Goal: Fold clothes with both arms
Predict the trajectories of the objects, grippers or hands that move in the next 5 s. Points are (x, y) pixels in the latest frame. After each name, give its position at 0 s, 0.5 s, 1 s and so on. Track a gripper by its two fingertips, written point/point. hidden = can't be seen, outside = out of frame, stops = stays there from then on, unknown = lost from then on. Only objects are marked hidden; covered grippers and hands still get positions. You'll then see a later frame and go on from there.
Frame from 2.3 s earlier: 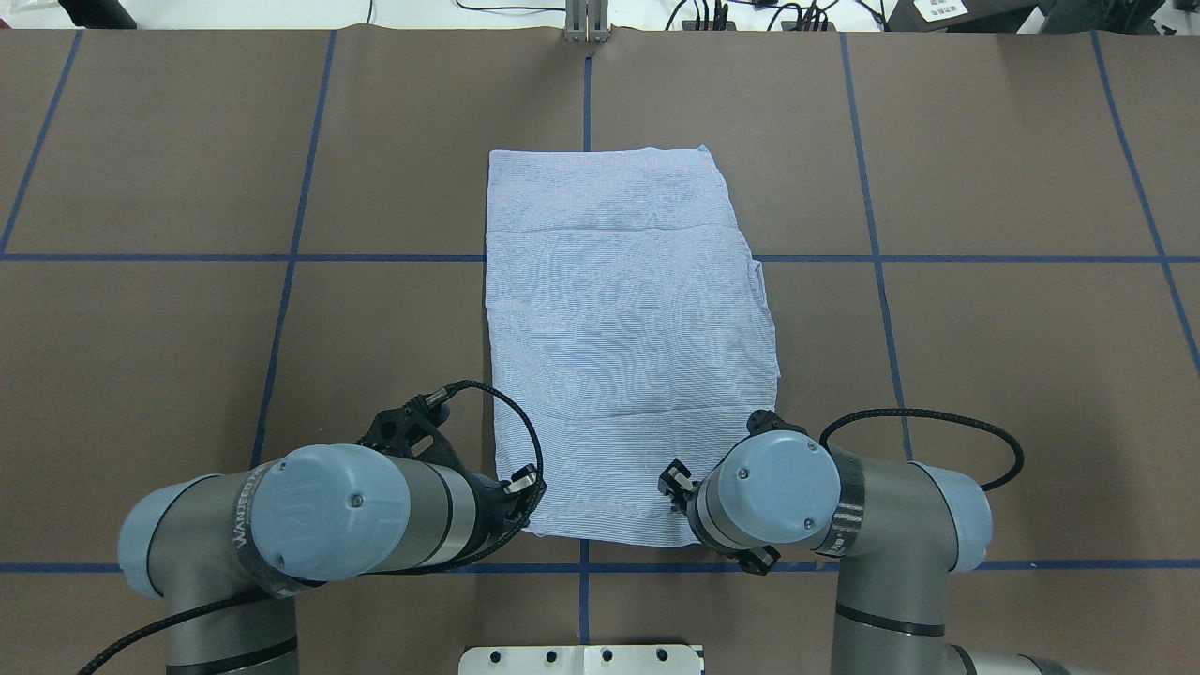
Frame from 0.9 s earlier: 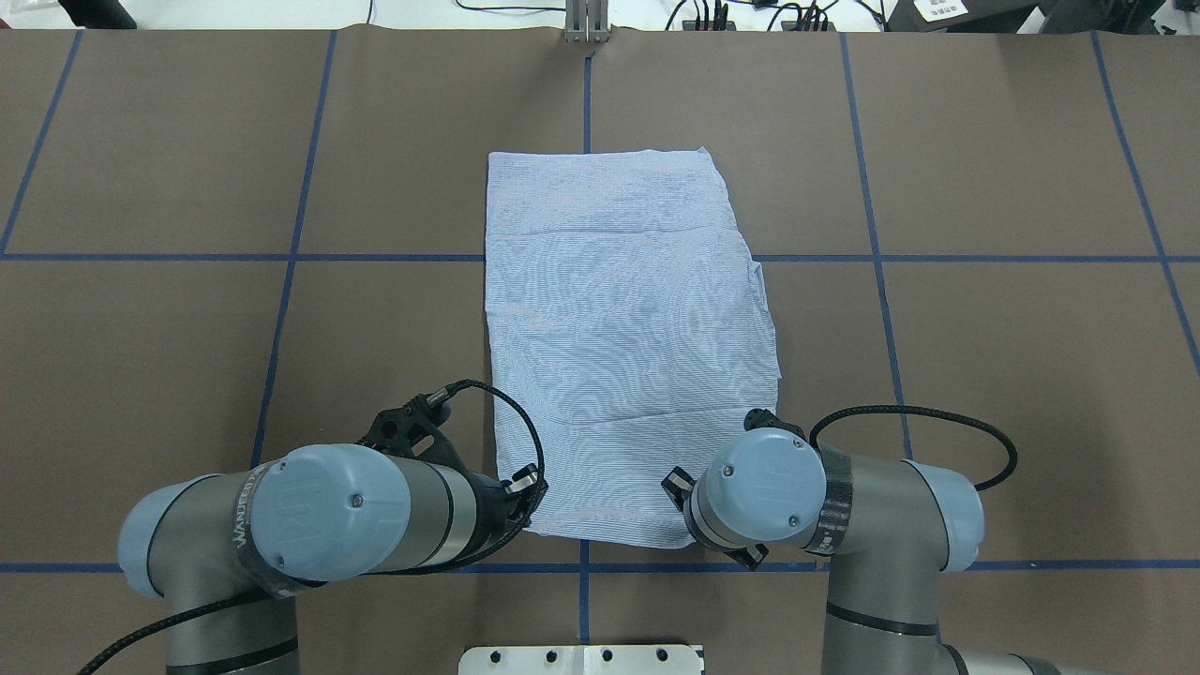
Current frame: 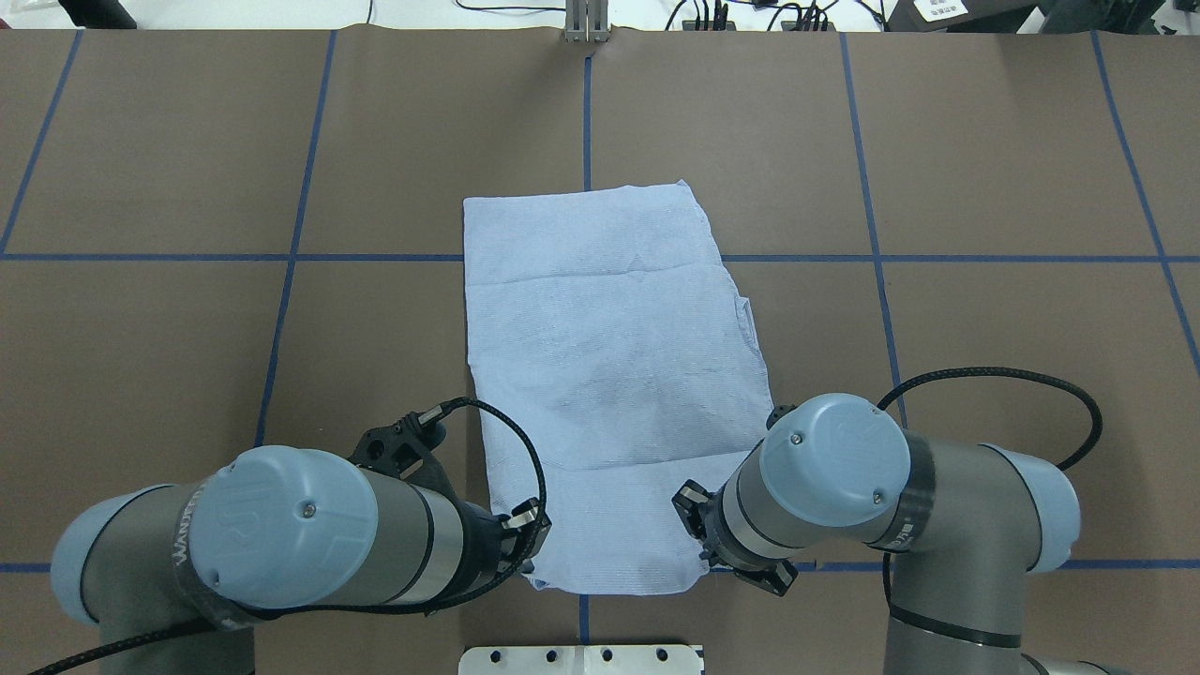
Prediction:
light blue striped shirt: (611, 392) (598, 476) (596, 473) (596, 456) (596, 440) (590, 433) (582, 429) (578, 426) (576, 422) stops
robot's left gripper: (524, 563)/(526, 562) outside/(508, 673) outside (468, 633)/(470, 631) (448, 511)/(449, 510) (419, 453)/(421, 451) (425, 436)/(427, 435) (427, 389)/(429, 388) (422, 350)/(423, 349) (410, 357)/(442, 325) (366, 338)/(422, 283)
robot's right gripper: (709, 553)/(711, 555) (710, 629)/(713, 632) (730, 654)/(734, 657) (720, 594)/(724, 598) (694, 466)/(698, 469) (664, 365)/(667, 367) (620, 328)/(623, 330) (613, 318)/(616, 320) (621, 319)/(623, 321) (601, 295)/(633, 320) (593, 252)/(653, 295)

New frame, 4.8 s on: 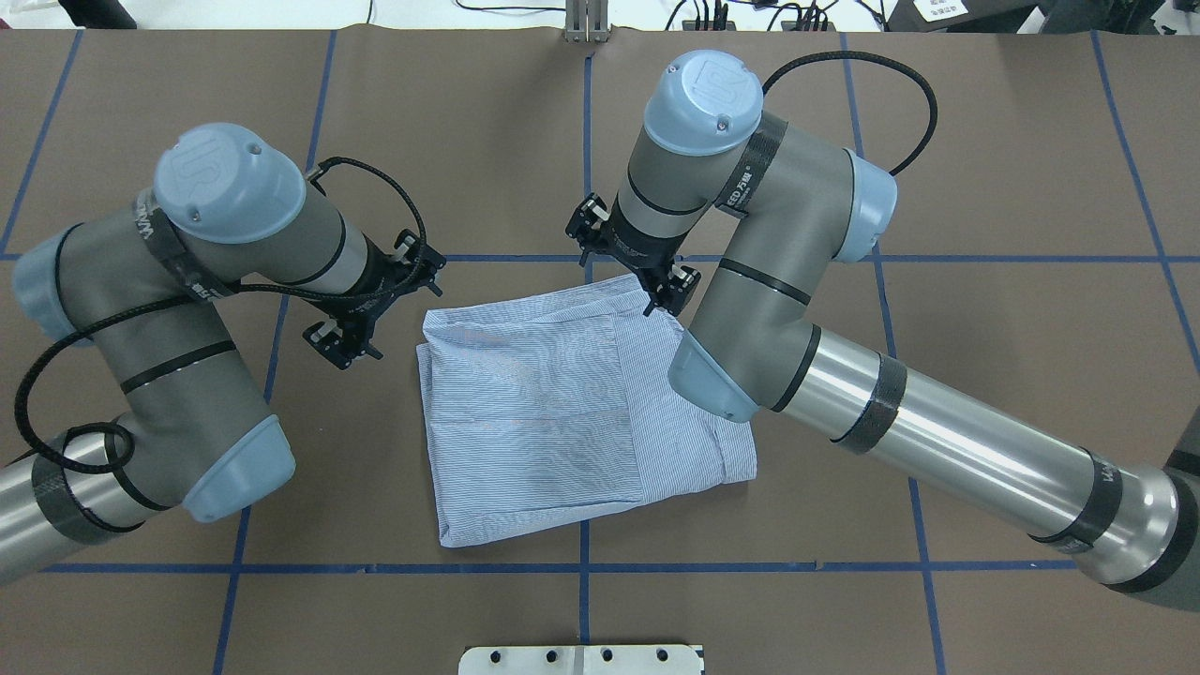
robot's left gripper: (380, 350)/(434, 294) (328, 304)/(393, 256) (175, 225)/(257, 203) outside/(67, 160) outside outside outside outside outside stops
robot's right gripper: (591, 265)/(647, 308) (639, 212)/(707, 246) (802, 149)/(881, 157) (990, 137)/(1069, 124) (1147, 184)/outside outside outside outside outside outside outside

